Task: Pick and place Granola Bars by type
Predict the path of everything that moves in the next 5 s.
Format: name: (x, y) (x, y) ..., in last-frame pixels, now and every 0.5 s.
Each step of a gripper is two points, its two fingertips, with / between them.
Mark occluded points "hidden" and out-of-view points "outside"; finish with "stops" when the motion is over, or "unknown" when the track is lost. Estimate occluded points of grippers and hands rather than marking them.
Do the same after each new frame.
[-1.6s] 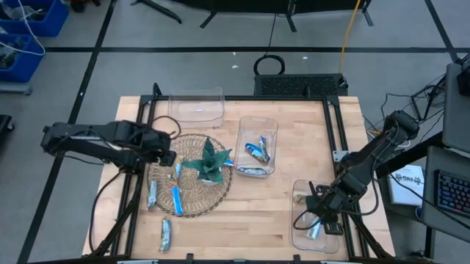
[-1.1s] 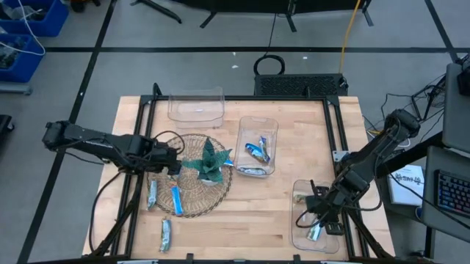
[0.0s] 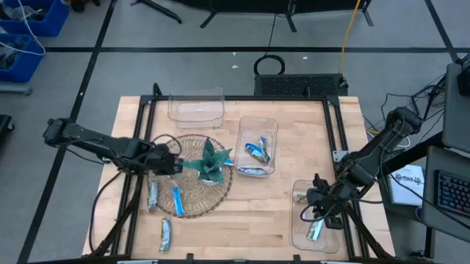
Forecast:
light blue granola bar: (178, 169) (205, 157) (233, 146) (257, 141) (270, 167) (306, 197) (312, 208) (308, 222) stops
clear plastic container: (315, 216) (315, 216) (315, 216) (315, 216) (315, 216) (315, 216) (314, 224) stops
robot's left gripper: (173, 173)/(175, 173) (170, 132)/(171, 132) (225, 132)/(226, 133) (253, 148)/(253, 149) (231, 147)/(229, 154) (172, 194)/(179, 197) (167, 231)/(176, 231) (160, 242)/(169, 241) (165, 238)/(174, 239) (163, 240)/(171, 240) (160, 244)/(169, 244)
robot's right gripper: (315, 217)/(314, 213) (285, 192)/(284, 190) (265, 140)/(265, 133) (253, 137)/(253, 129) (263, 136)/(263, 136) (296, 192)/(296, 192) (313, 217)/(313, 215) (318, 220)/(317, 215) (321, 223)/(318, 218) (321, 221)/(318, 217) (319, 209)/(317, 205)

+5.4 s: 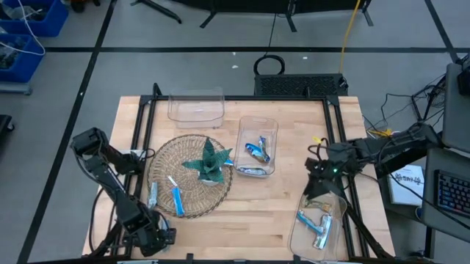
blue and gold granola bar: (165, 235) (165, 235) (165, 235) hidden (180, 209) (208, 163) (235, 123) (267, 136) (268, 139) (270, 143) (281, 165)
robot's left gripper: (150, 248)/(159, 248) (157, 244)/(166, 243) (156, 248)/(170, 247) (165, 247)/(169, 246) (180, 234)/(181, 234) (212, 174)/(213, 175) (241, 132)/(241, 133) (265, 149)/(265, 150) (266, 150)/(266, 151) (269, 155)/(269, 156) (271, 149)/(272, 153)
robot's right gripper: (308, 199)/(305, 195) (304, 194)/(301, 191) (304, 194)/(302, 191) (305, 195)/(302, 192) (304, 184)/(299, 181) (303, 154)/(297, 151) (290, 133)/(286, 130) (278, 134)/(275, 130) (273, 139)/(270, 134) (271, 140)/(269, 136) (272, 136)/(272, 136)

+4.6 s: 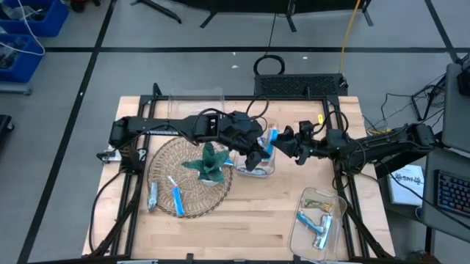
blue and gold granola bar: (270, 143) (284, 170) (298, 197) (310, 213) (321, 221) (327, 223) (322, 221) (320, 218) (320, 218) (323, 218) (322, 222)
robot's left gripper: (269, 155)/(269, 156) (269, 150)/(271, 153) (210, 152)/(213, 157) (174, 144)/(178, 151) (168, 151)/(173, 157) (172, 156)/(176, 162) stops
robot's right gripper: (271, 140)/(269, 136) (274, 136)/(273, 135) (283, 182)/(283, 182) (310, 222)/(310, 221) (317, 225)/(316, 222) (326, 228)/(325, 225) (322, 224)/(321, 221) (318, 220)/(318, 218) (319, 220)/(317, 217) (324, 221)/(321, 217) (327, 220)/(325, 217)

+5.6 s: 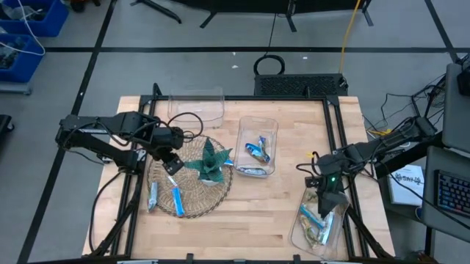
robot's left gripper: (172, 160)/(177, 165) (172, 159)/(177, 165) (172, 159)/(176, 166) (176, 153)/(179, 161) (178, 153)/(181, 161) (181, 150)/(184, 158) (169, 149)/(173, 156) (171, 157)/(174, 164) (169, 157)/(171, 164) (153, 173)/(161, 175) (151, 183)/(159, 183)
robot's right gripper: (322, 217)/(320, 214) (315, 195)/(306, 195) (284, 158)/(282, 148) (286, 158)/(286, 149) (298, 178)/(294, 167) (304, 184)/(299, 174) (306, 188)/(300, 179) (300, 187)/(296, 177) (297, 183)/(295, 172) stops

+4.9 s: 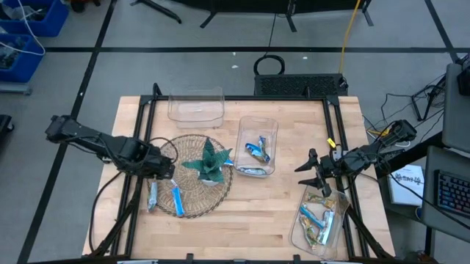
blue granola bar: (152, 195) (152, 195) (151, 197) (150, 200) (162, 171) (178, 135) (193, 99) (204, 104) (215, 112) (212, 113) hidden
robot's left gripper: (153, 178)/(161, 179) (147, 189)/(156, 189) (147, 190)/(156, 190) (149, 192)/(157, 191) (152, 185)/(152, 185) (167, 128)/(168, 128) (199, 89)/(200, 89) (212, 97)/(213, 97) (217, 103)/(221, 106) (215, 111)/(218, 122) (221, 128)/(222, 137)

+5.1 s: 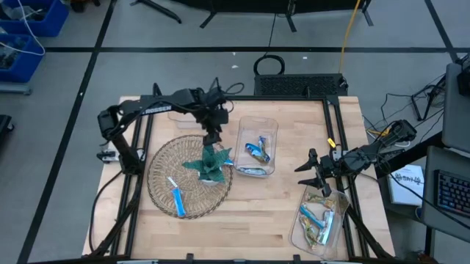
green potted succulent: (209, 164) (209, 164) (209, 164) (209, 164) (209, 164) (209, 164) (209, 164) (210, 166) (209, 166) (209, 167) (212, 174)
robot's left gripper: (222, 132)/(221, 141) (220, 132)/(220, 141) (215, 96)/(214, 107) (209, 121)/(203, 130) (225, 140)/(217, 148) (226, 138)/(218, 145) (227, 146)/(218, 152) (228, 151)/(220, 158) (227, 151)/(219, 157) (224, 153)/(214, 156) (232, 154)/(225, 163)

